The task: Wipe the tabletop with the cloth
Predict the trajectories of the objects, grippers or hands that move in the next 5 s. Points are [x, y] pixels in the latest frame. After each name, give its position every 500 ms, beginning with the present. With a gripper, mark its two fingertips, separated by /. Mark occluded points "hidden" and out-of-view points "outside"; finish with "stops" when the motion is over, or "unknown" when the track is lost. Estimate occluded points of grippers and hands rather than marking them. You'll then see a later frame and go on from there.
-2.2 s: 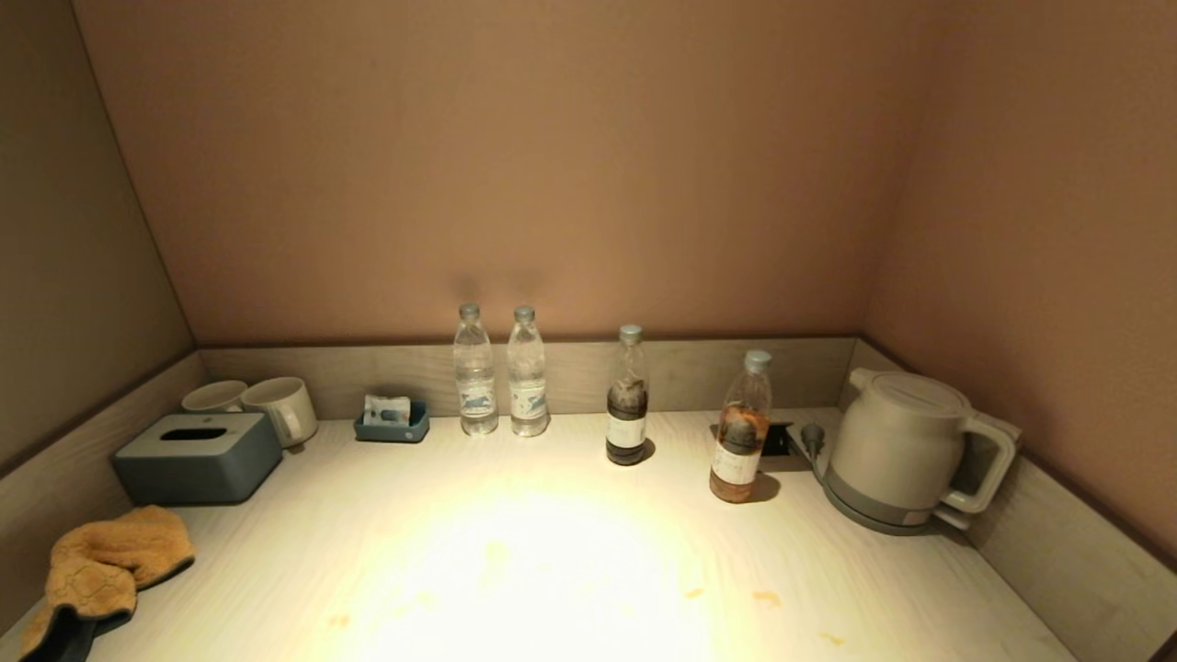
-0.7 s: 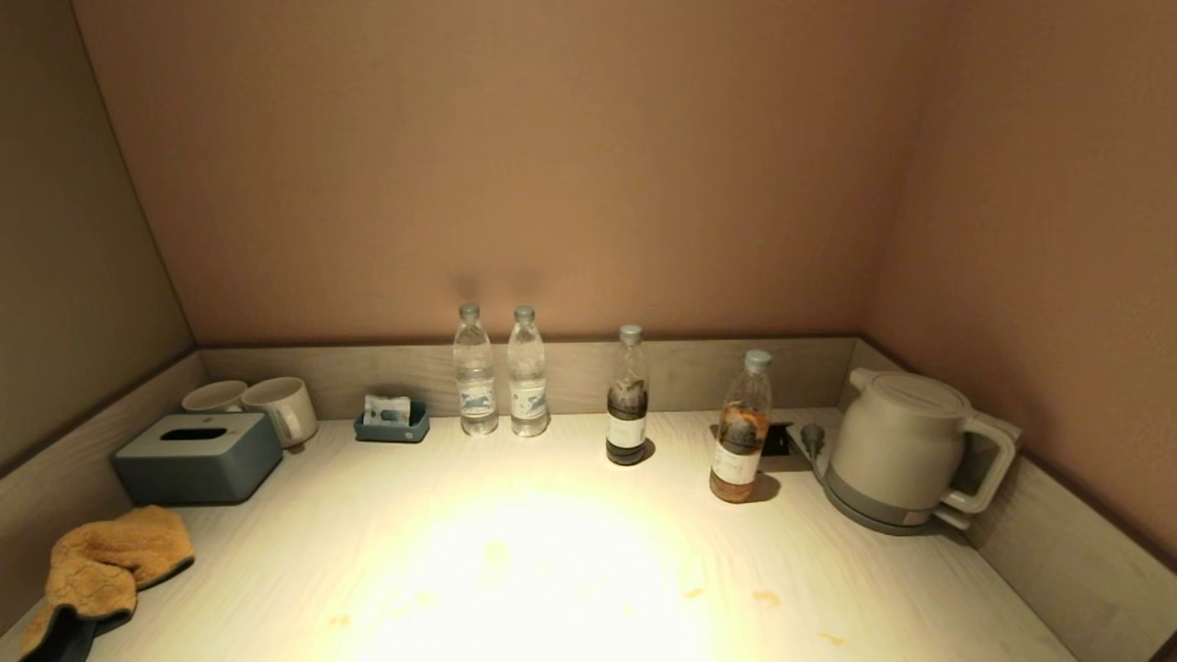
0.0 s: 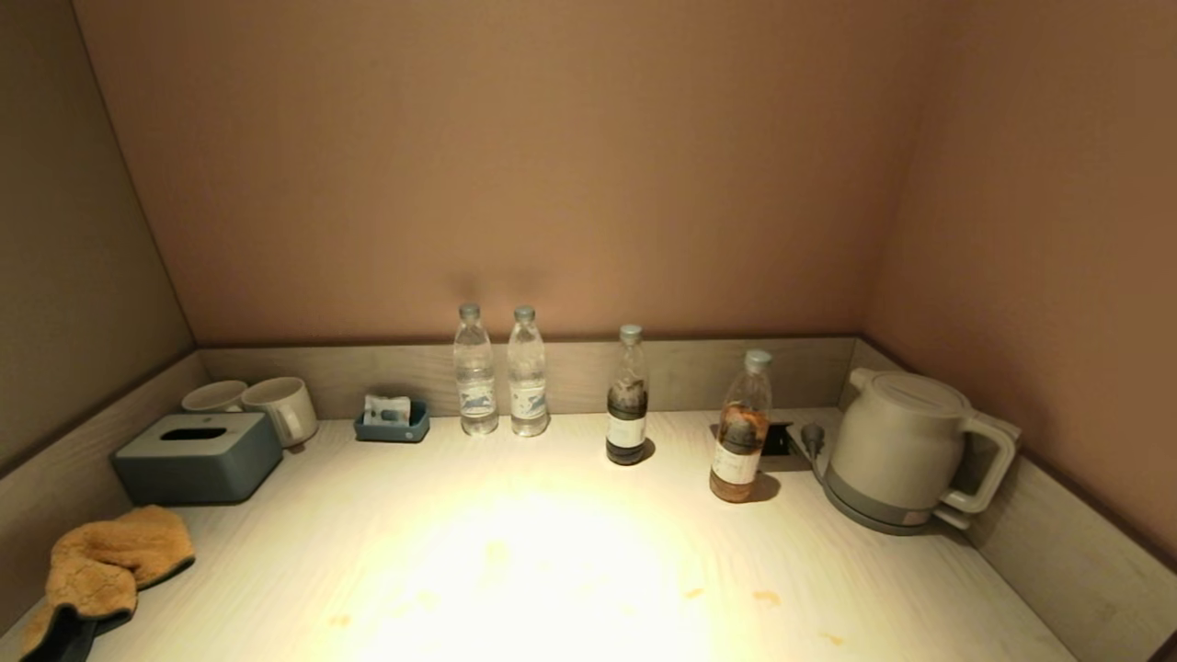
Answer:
robot's left gripper: outside [44, 521]/[48, 519] [76, 522]/[80, 520] [98, 533]/[102, 532] [115, 542]/[118, 540] [118, 541]/[121, 539] [97, 552]/[123, 540] [49, 553]/[131, 516] [12, 566]/[118, 516] [28, 590]/[135, 536] [45, 595]/[150, 543]

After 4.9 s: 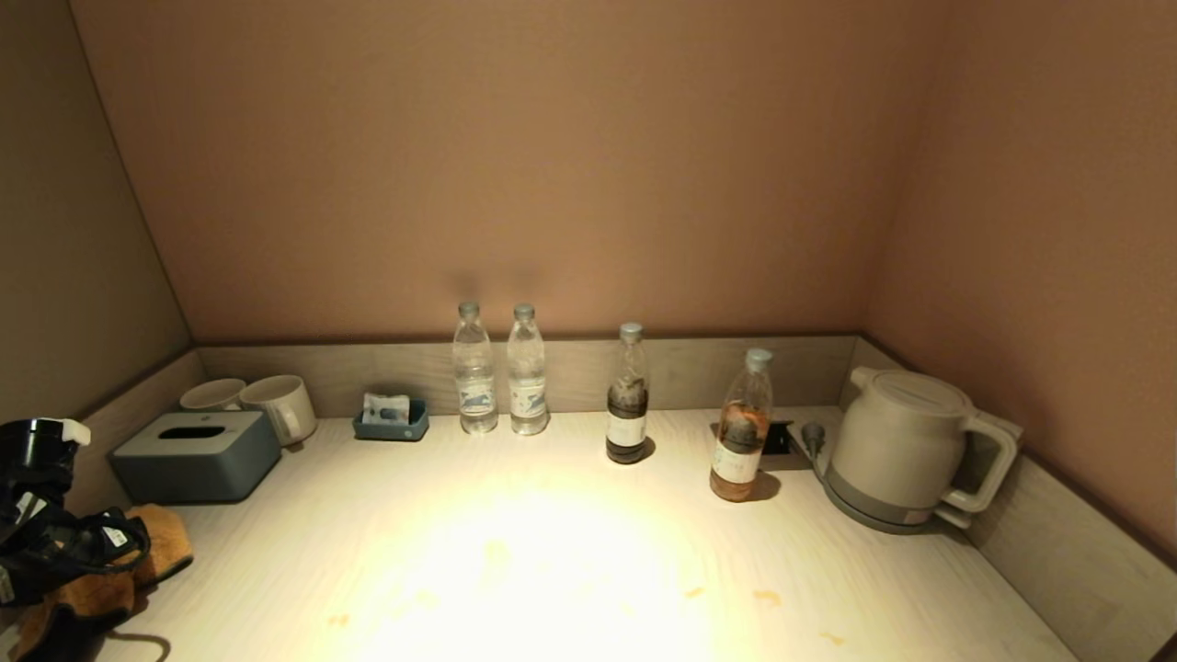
yellow cloth: [105, 574] [105, 574] [99, 572] [98, 551] [151, 476] [212, 493] [244, 517] [270, 543] [300, 566] [353, 573] [407, 581]
robot's left gripper: [41, 592]/[147, 540] [54, 598]/[157, 547] [102, 575]/[116, 568] [97, 543]/[103, 541] [144, 474]/[150, 472] [218, 496]/[223, 495] [244, 503]/[248, 503] [282, 540]/[287, 540] [305, 571]/[309, 571] [376, 594]/[380, 595] [431, 614]/[434, 616]

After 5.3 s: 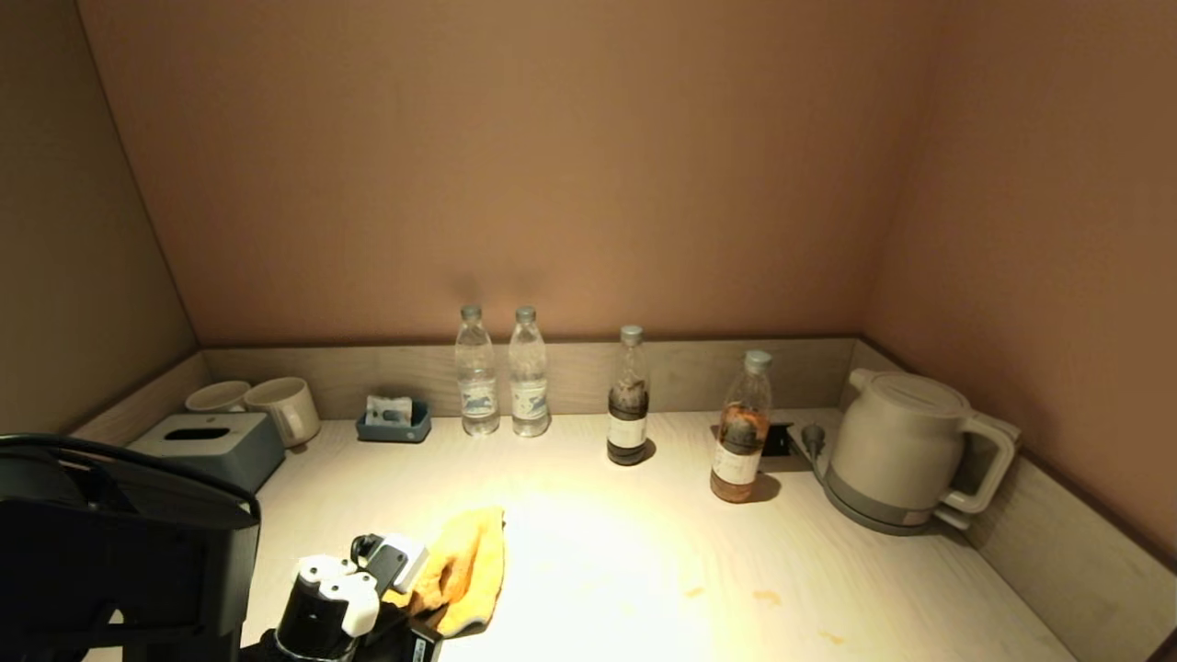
yellow cloth: [436, 585] [458, 609] [464, 588] [443, 528] [402, 472] [377, 466] [377, 484] [409, 494] [480, 523] [525, 564] [495, 539]
robot's left gripper: [443, 627]/[447, 629] [465, 645]/[468, 648] [462, 596]/[466, 598] [442, 518]/[446, 518] [398, 451]/[402, 451] [364, 458]/[368, 458] [370, 472]/[374, 471] [415, 486]/[419, 486] [485, 510]/[489, 510] [519, 542]/[523, 543] [517, 515]/[521, 516]

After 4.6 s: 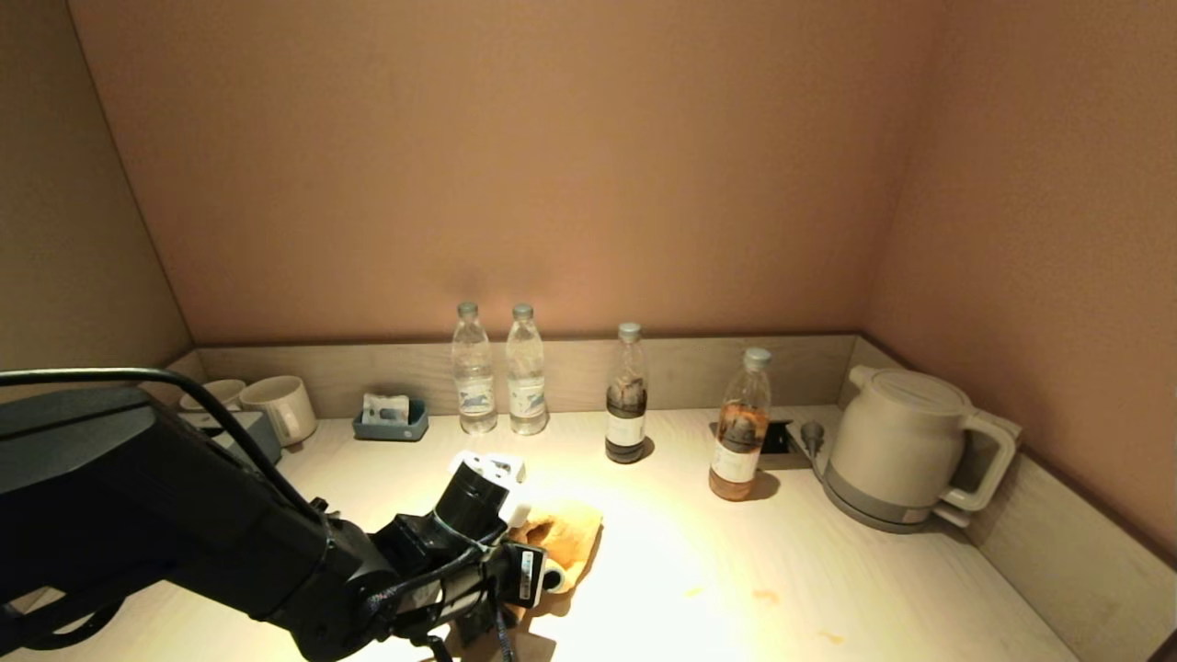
yellow cloth: [533, 572] [486, 531] [438, 489] [395, 451] [417, 453] [434, 462] [455, 476] [469, 504] [478, 591] [498, 625] [498, 588]
robot's left gripper: [522, 546]/[526, 547] [504, 495]/[509, 496] [442, 445]/[446, 445] [389, 432]/[393, 432] [408, 430]/[412, 430] [439, 450]/[442, 450] [471, 474]/[475, 475] [481, 481]/[484, 481] [493, 613]/[498, 615] [523, 626]/[527, 627] [497, 577]/[501, 578]

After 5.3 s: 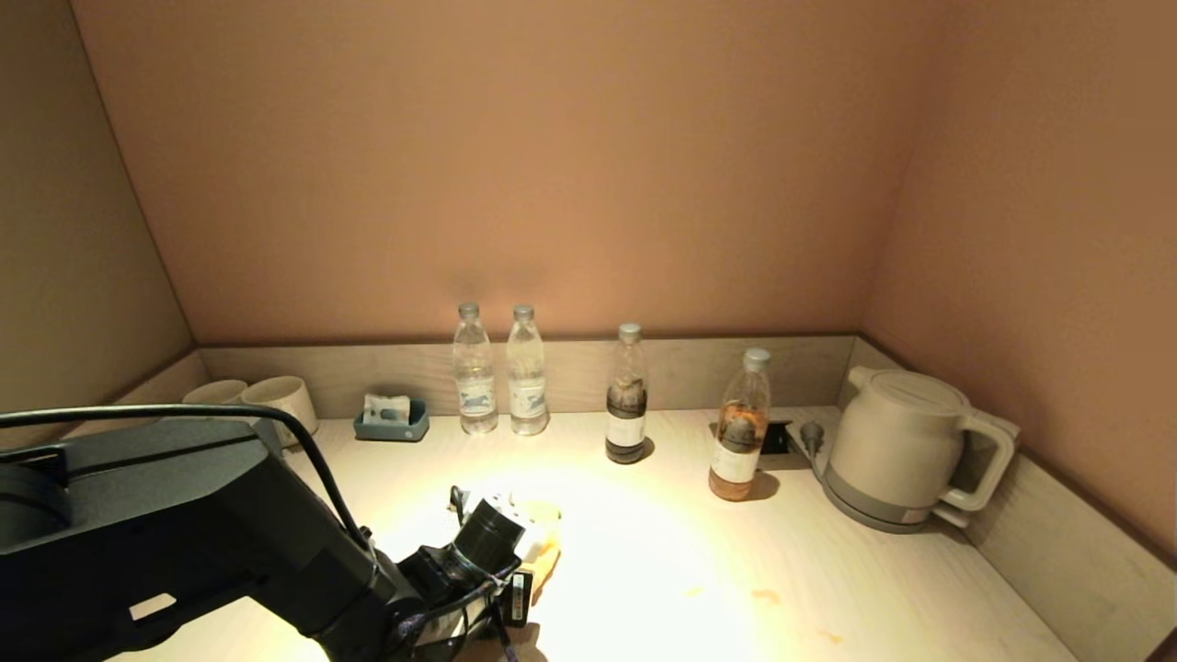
yellow cloth: [498, 568] [536, 580] [546, 587] [471, 573] [387, 563] [381, 556] [376, 550] [409, 554] [441, 548] [458, 546] [474, 557]
robot's left gripper: [498, 570]/[502, 571] [549, 576]/[553, 577] [560, 591]/[565, 592] [432, 581]/[436, 581] [334, 576]/[338, 576] [281, 536]/[286, 535] [307, 527]/[311, 526] [408, 536]/[412, 536] [423, 516]/[427, 516] [437, 508]/[442, 507] [466, 535]/[471, 534]

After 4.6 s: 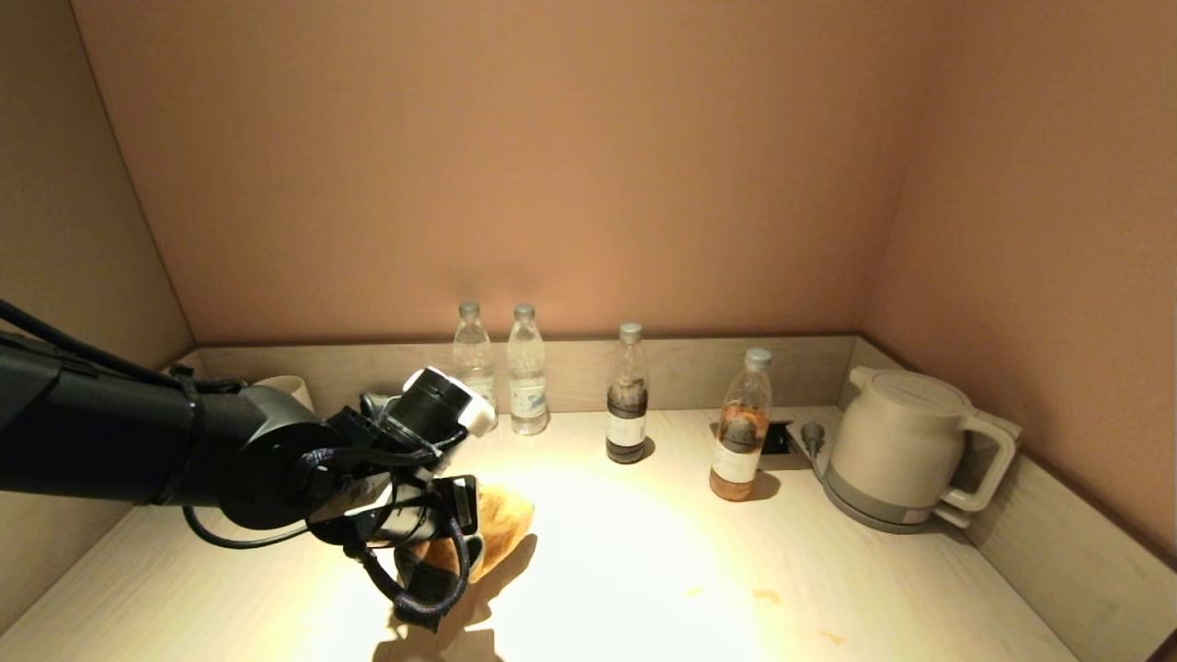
yellow cloth: [462, 546] [477, 560] [493, 574] [500, 584] [488, 588] [476, 592] stops
robot's left gripper: [443, 511]/[448, 510] [473, 540]/[477, 539] [497, 554]/[502, 554] [486, 567]/[534, 560] [464, 550]/[541, 539] [393, 446]/[493, 431] [303, 354]/[328, 350] outside outside stops

